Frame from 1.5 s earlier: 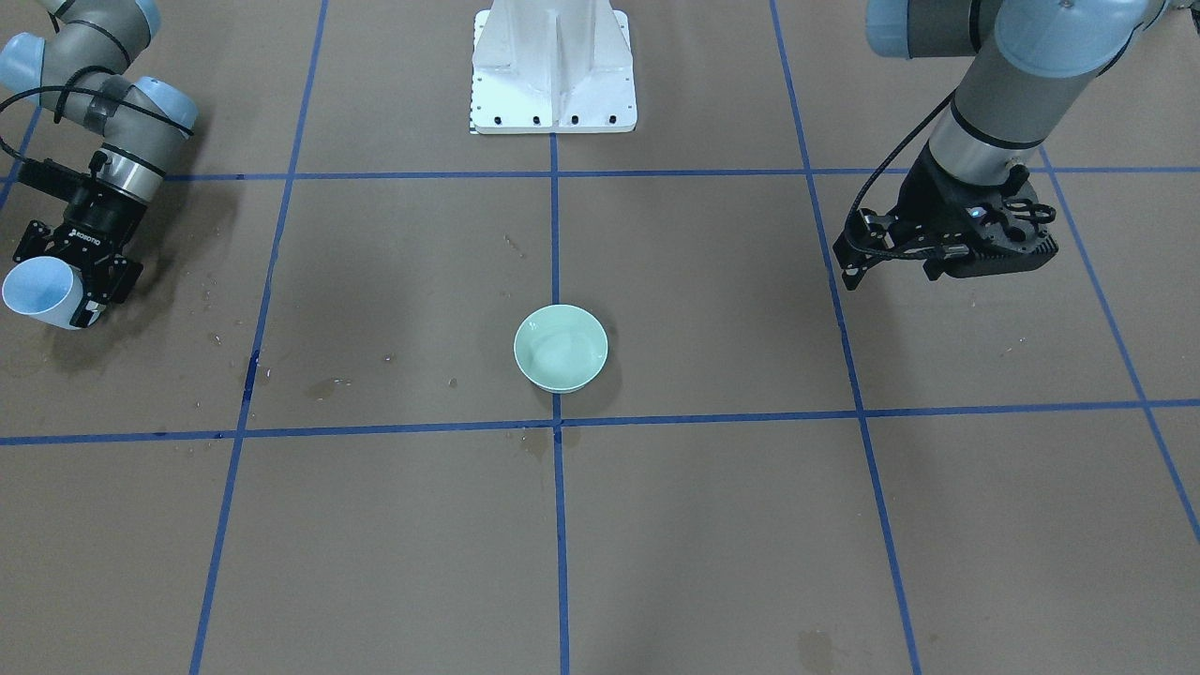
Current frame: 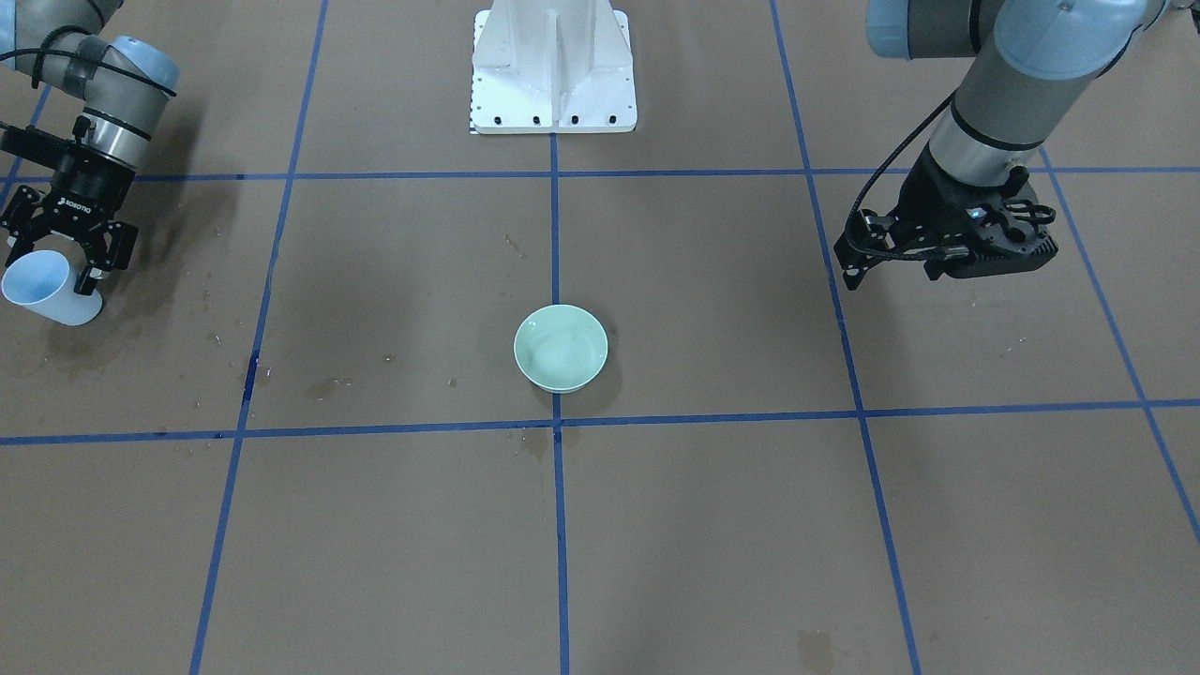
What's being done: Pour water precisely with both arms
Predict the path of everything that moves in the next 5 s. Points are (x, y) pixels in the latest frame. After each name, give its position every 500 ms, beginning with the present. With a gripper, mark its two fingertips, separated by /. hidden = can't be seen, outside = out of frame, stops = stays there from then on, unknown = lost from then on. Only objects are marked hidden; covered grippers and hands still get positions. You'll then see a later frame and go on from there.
robot's left gripper: (926, 275)/(851, 282) (927, 275)/(853, 282) (928, 274)/(853, 282) (928, 273)/(853, 281) (900, 273)/(826, 280) (794, 288)/(726, 295) (725, 303)/(660, 305) (665, 318)/(603, 317) (630, 327)/(569, 328) (622, 333)/(569, 334) (617, 338)/(578, 339)
robot's right gripper: (82, 290)/(18, 268) (101, 276)/(37, 257) (108, 253)/(42, 236) (112, 231)/(37, 215) (74, 228)/outside (41, 248)/outside (9, 264)/outside (5, 290)/outside outside stops

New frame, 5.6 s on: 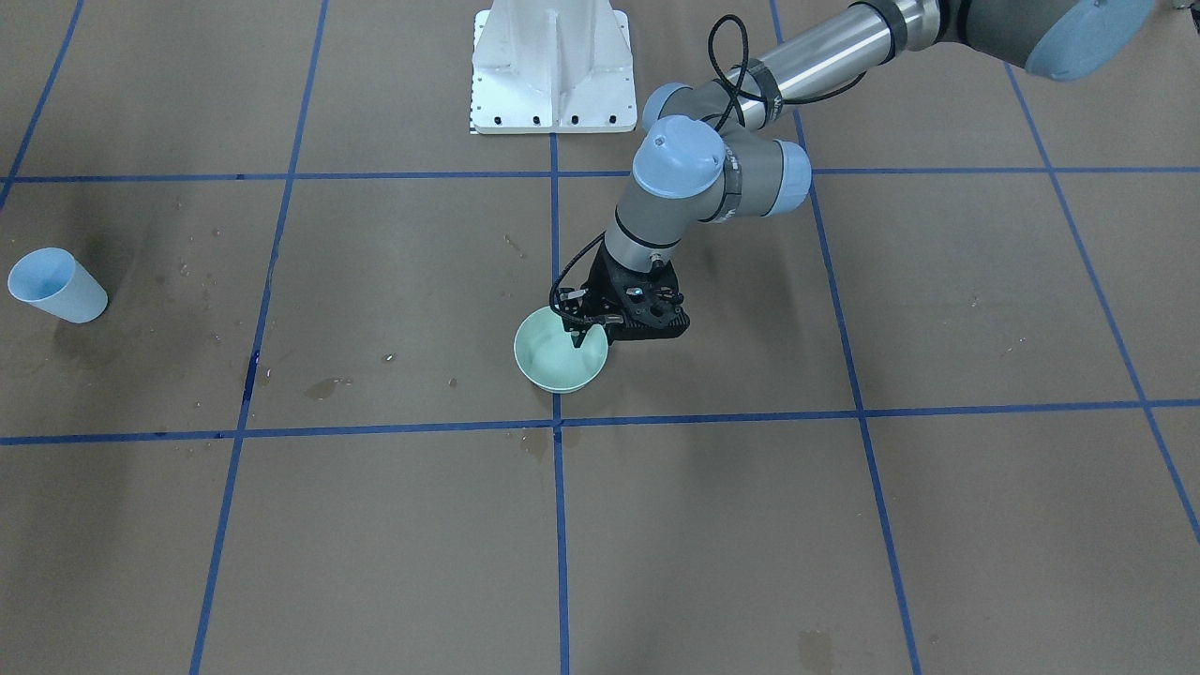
mint green bowl: (561, 349) (552, 347) (555, 351) (611, 339) (711, 313) (807, 303) (900, 301) (933, 295) (942, 288) stops
robot's left gripper: (605, 341)/(577, 342) (595, 343)/(588, 344) (594, 345)/(593, 345) (614, 330)/(613, 330) (725, 306)/(724, 306) (883, 299)/(881, 299) (956, 304)/(955, 304) (973, 299)/(972, 298) stops

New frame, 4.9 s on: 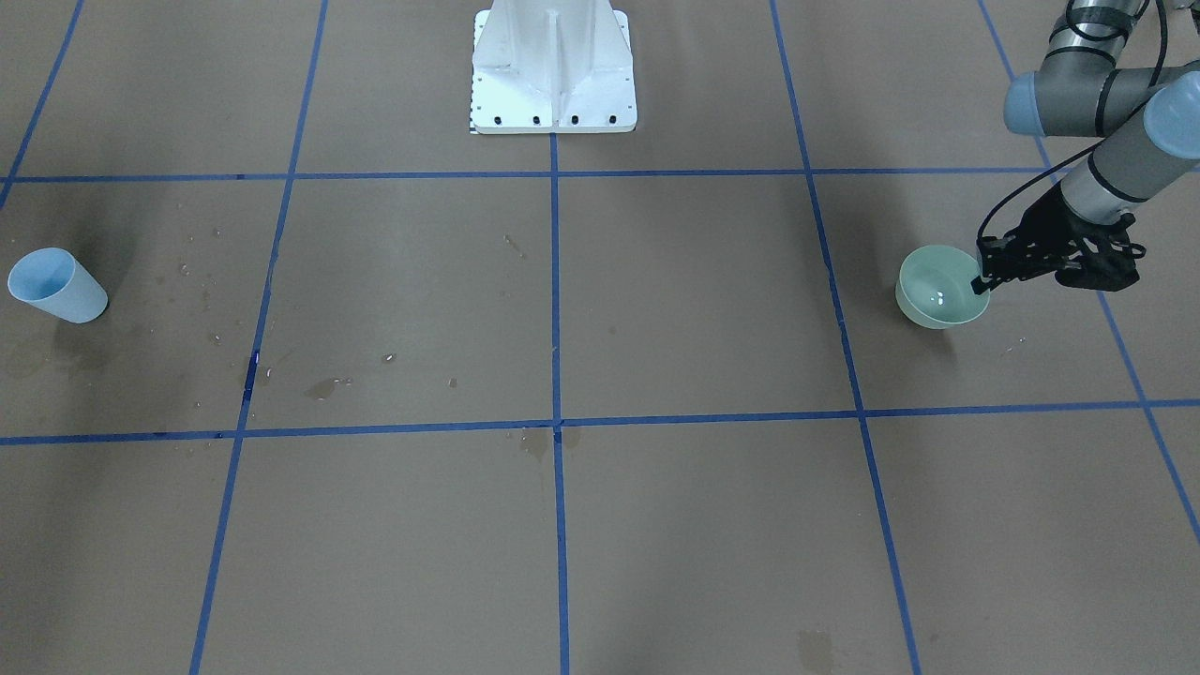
robot's left gripper: (977, 291)/(976, 291) (977, 292)/(971, 292) (1000, 291)/(955, 286) (1033, 297)/(976, 291) (1172, 320)/(1097, 311) outside outside outside outside outside outside

